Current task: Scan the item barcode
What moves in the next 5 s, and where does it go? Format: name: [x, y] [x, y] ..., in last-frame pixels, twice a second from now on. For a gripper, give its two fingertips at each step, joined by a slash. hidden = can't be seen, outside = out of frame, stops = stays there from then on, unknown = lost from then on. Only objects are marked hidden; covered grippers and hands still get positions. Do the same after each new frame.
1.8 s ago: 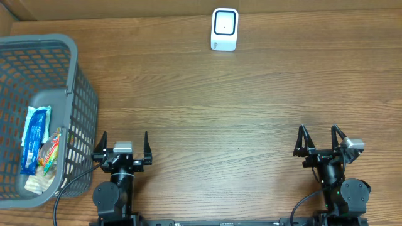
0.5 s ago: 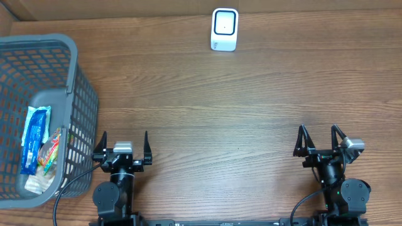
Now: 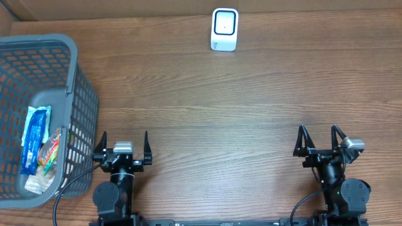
robot's right gripper: [302, 126]/[332, 126] [302, 126]/[332, 126] [302, 126]/[332, 126] [302, 126]/[332, 126] [300, 126]/[330, 126] [292, 131]/[321, 128] [293, 132]/[322, 128] [293, 137]/[321, 136] stops

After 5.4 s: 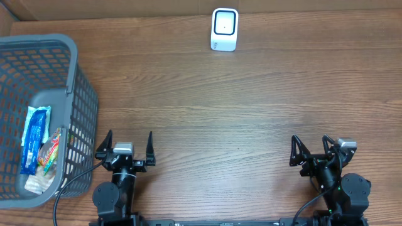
green Haribo candy bag: [50, 151] [50, 151] [50, 151] [50, 151] [50, 151] hidden hidden [50, 151] [50, 151] [46, 140] [69, 106]
robot's left gripper: [113, 131]/[148, 133] [113, 131]/[148, 133] [113, 131]/[148, 133] [114, 132]/[147, 132] [104, 124]/[141, 124] [87, 84]/[129, 85] [65, 75]/[105, 68] [10, 136]/[38, 104] [41, 154]/[62, 126] [60, 147]/[61, 146] [19, 96]/[19, 96]
robot's right gripper: [294, 137]/[322, 137] [294, 137]/[322, 137] [301, 134]/[331, 138] [302, 130]/[332, 131] [302, 126]/[334, 122] [300, 83]/[333, 83] [287, 68]/[315, 70] [289, 78]/[318, 82] [289, 84]/[318, 89] [289, 84]/[319, 89] [289, 81]/[319, 86]

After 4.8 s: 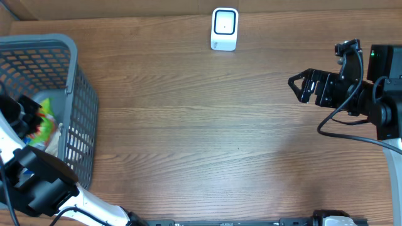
green Haribo candy bag: [41, 124] [112, 78] [179, 95] [198, 124] [202, 132] stops
long blue snack pack: [32, 142] [32, 142] [32, 142] [32, 142] hidden hidden hidden [32, 142] [32, 142] [31, 125] [29, 103]
robot's left gripper: [45, 128]/[45, 128] [54, 65]/[54, 65] [181, 92]/[181, 92] [184, 116]/[199, 114] [78, 77]/[118, 60] [4, 153]/[28, 120] [19, 140]/[42, 120] [24, 137]/[47, 127] [29, 141]/[45, 136] [35, 143]/[35, 143] [38, 120]/[38, 120]
robot's right gripper: [289, 82]/[319, 87] [290, 80]/[319, 85] [290, 80]/[319, 84] [290, 79]/[319, 84] [289, 79]/[319, 84] [289, 79]/[318, 84] [285, 78]/[313, 85] stops

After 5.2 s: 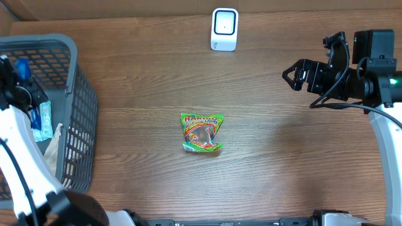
long blue snack pack: [29, 94] [94, 108] [160, 123] [175, 126] stops
robot's left gripper: [29, 95]/[29, 95] [101, 63]/[102, 63] [173, 115]/[173, 115] [161, 87]/[177, 81] [62, 58]/[92, 44] [26, 119]/[46, 105] [45, 125]/[62, 117] [48, 131]/[57, 127] [36, 91]/[48, 84] [60, 83]/[74, 77] [60, 81]/[74, 76]
robot's right gripper: [283, 76]/[311, 82] [283, 75]/[311, 82] [283, 76]/[311, 82] [283, 76]/[311, 82] [283, 76]/[311, 82] [283, 75]/[311, 82] [283, 75]/[311, 82] [283, 75]/[311, 81] [287, 73]/[315, 79] [306, 77]/[341, 83] [304, 76]/[338, 82]

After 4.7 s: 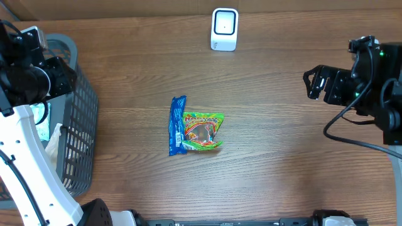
robot's left gripper: [60, 81]/[74, 76] [60, 81]/[74, 76] [60, 82]/[74, 77] [60, 82]/[74, 77] [61, 83]/[75, 78] [54, 87]/[69, 81] outside/[8, 121] [39, 170]/[62, 143] [57, 178]/[78, 153] [70, 169]/[70, 168] outside
robot's right gripper: [304, 77]/[339, 82] [304, 76]/[338, 82] [304, 76]/[338, 82] [304, 76]/[338, 82] [304, 76]/[338, 82] [303, 66]/[338, 71] [296, 63]/[328, 66] [292, 69]/[322, 74] stops

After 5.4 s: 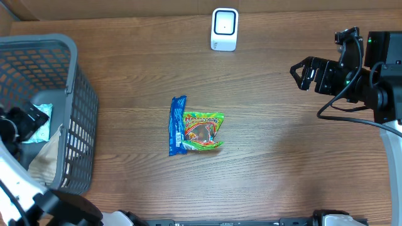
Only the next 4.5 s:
cream paper pouch: [49, 161] [49, 157] [48, 145] [55, 90] [115, 69] [207, 86] [225, 89] stops
robot's left gripper: [20, 145]/[46, 118] [54, 157]/[75, 134] [72, 149]/[73, 147] outside [158, 88]/[158, 88] [171, 103]/[174, 105] [5, 103]/[49, 83] [10, 123]/[41, 105] [35, 126]/[60, 115] [47, 126]/[47, 126]
robot's right gripper: [291, 71]/[322, 76] [291, 72]/[322, 78] [291, 74]/[321, 79] [291, 74]/[321, 80] [291, 74]/[321, 80] [291, 74]/[321, 80] [291, 74]/[321, 80] [289, 75]/[319, 81] stops

